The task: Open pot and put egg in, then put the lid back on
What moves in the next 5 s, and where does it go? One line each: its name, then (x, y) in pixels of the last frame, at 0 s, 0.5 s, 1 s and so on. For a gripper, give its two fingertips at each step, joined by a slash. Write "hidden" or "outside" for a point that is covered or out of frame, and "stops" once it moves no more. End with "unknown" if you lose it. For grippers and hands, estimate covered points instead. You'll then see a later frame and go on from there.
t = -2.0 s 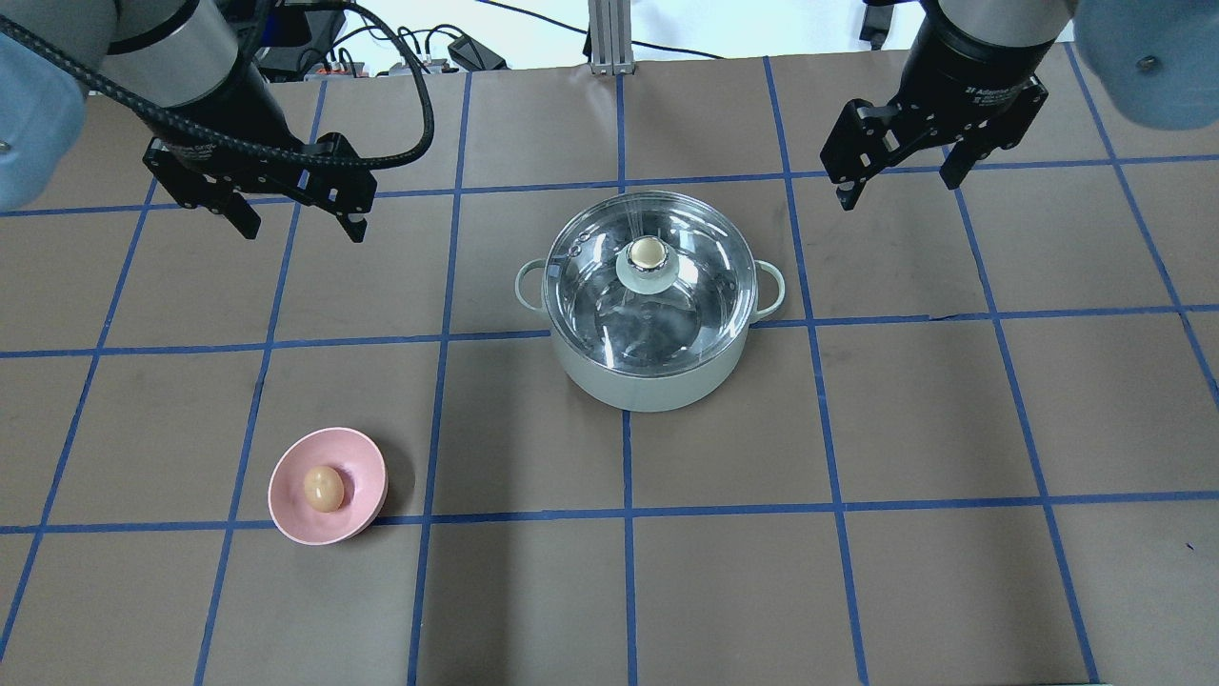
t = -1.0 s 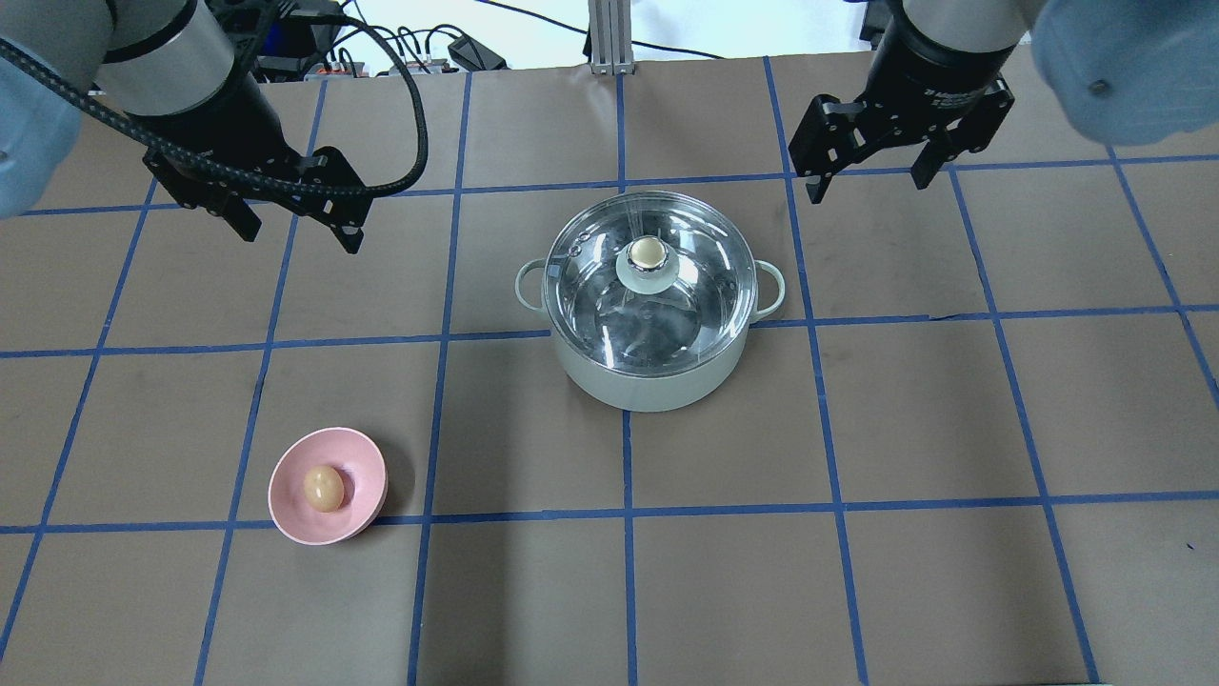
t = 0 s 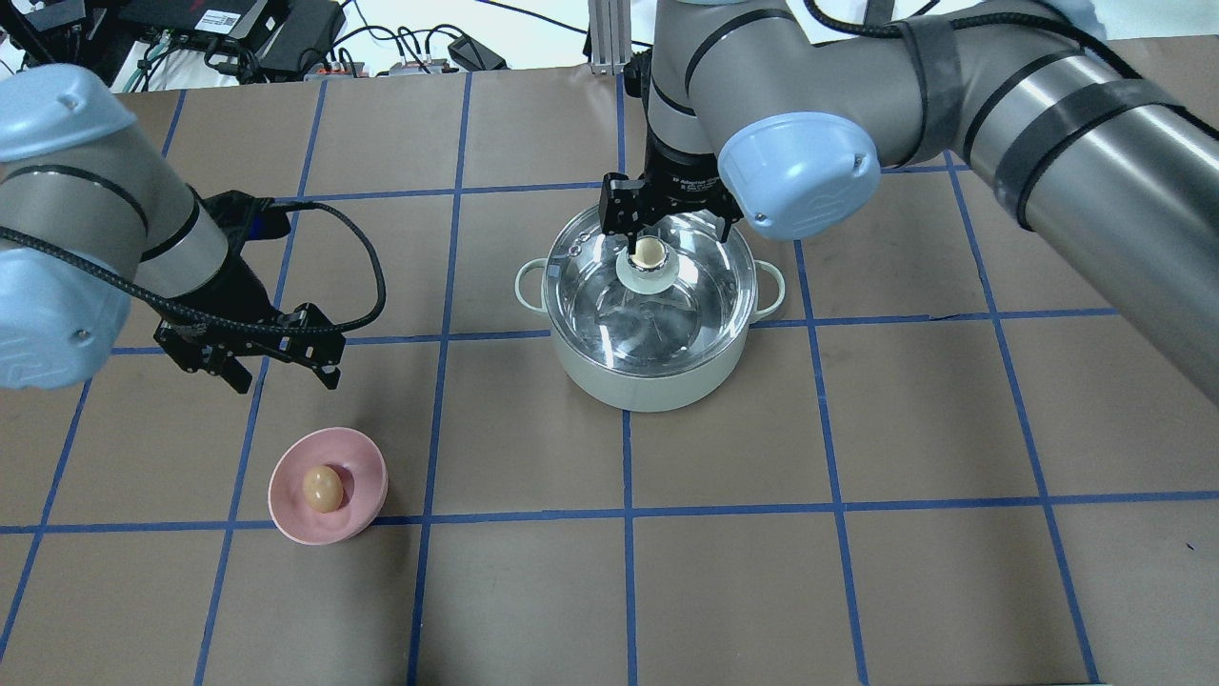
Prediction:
glass pot lid: (649, 282) (649, 282) (649, 282) (650, 282) (650, 282) (651, 282) (652, 280) (656, 271) (726, 234) (813, 220) (895, 222)
robot's left gripper: (250, 384)/(333, 379) (267, 449)/(341, 438) (278, 479)/(351, 470) (281, 491)/(354, 483) (284, 496)/(357, 488) (284, 496)/(357, 488) (285, 496)/(358, 488) (282, 475)/(355, 466) (283, 468)/(356, 460) (291, 479)/(363, 470) (293, 479)/(365, 471)
robot's right gripper: (637, 249)/(720, 240) (627, 280)/(707, 270) (617, 281)/(695, 273) (619, 281)/(689, 273) (621, 280)/(685, 272) (619, 270)/(680, 263) (628, 272)/(672, 267) (632, 268)/(674, 263) (676, 219)/(723, 213) (859, 190)/(910, 178) (914, 200)/(967, 185)

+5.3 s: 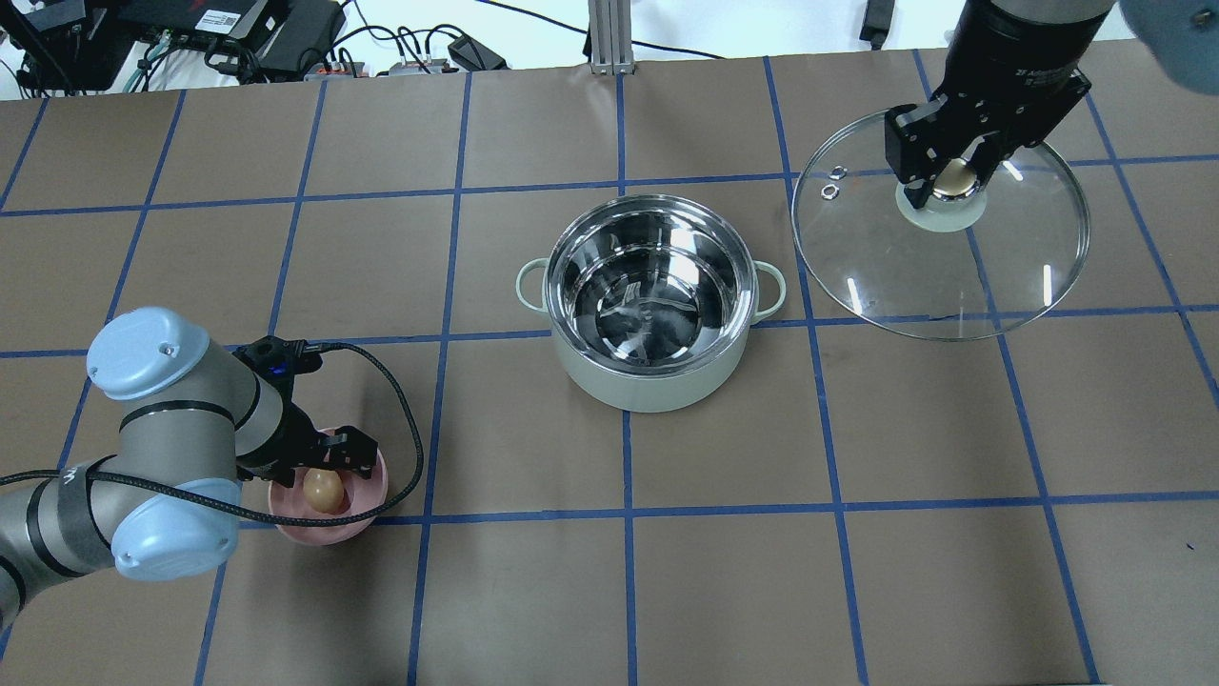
brown egg: (324, 488) (324, 488) (324, 490) (326, 488) (328, 487) (329, 486) (329, 487) (308, 461) (286, 416) (377, 348) (514, 271)
robot's left gripper: (294, 480)/(365, 471) (298, 487)/(369, 478) (302, 494)/(372, 485) (308, 496)/(370, 488) (324, 495)/(358, 491) (323, 493)/(357, 489) (320, 495)/(354, 491) (299, 475)/(334, 471) (266, 431)/(304, 427) (320, 344)/(359, 340) (496, 271)/(536, 267)

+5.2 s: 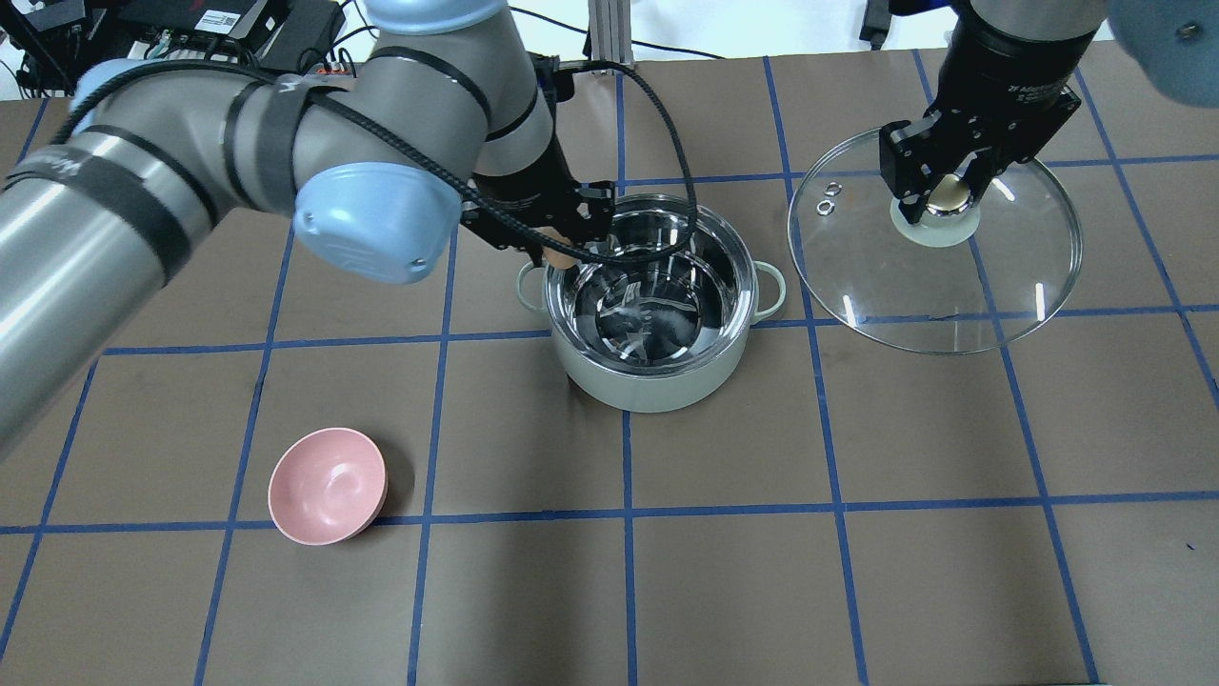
glass pot lid: (935, 238) (937, 242) (937, 244) (937, 245) (923, 246) (856, 239) (775, 252) (718, 263) (686, 265) (669, 267) (660, 272)
brown egg: (556, 248) (628, 252) (644, 289) (645, 292) (635, 282) (628, 264) stops
robot's left gripper: (539, 258)/(579, 255) (612, 260)/(649, 258) (604, 245)/(668, 243) (515, 223)/(602, 224) (326, 248)/(416, 247) (287, 261)/(376, 262) (276, 262)/(367, 265) stops
robot's right gripper: (911, 220)/(963, 206) (912, 225)/(964, 211) (912, 227)/(963, 213) (911, 228)/(963, 213) (905, 229)/(956, 215) (831, 226)/(879, 208) (745, 240)/(789, 221) (694, 260)/(733, 240) (666, 258)/(703, 238) (652, 262)/(688, 243) (642, 268)/(678, 248)

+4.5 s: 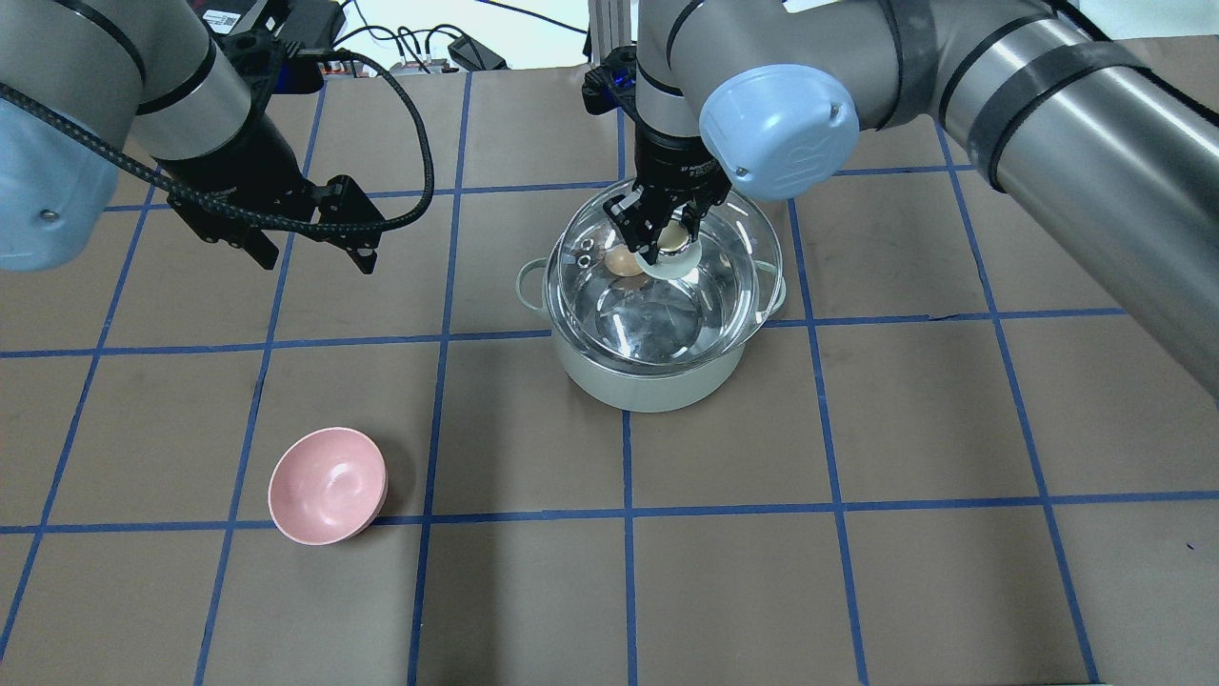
robot's right gripper: (652, 263)/(688, 243) (642, 268)/(677, 248) (641, 270)/(676, 251) (640, 273)/(675, 254) (637, 275)/(672, 256) (638, 277)/(672, 258) (636, 275)/(670, 256) (637, 277)/(670, 258) (632, 273)/(673, 249) (632, 256)/(699, 216) (759, 212)/(840, 177)

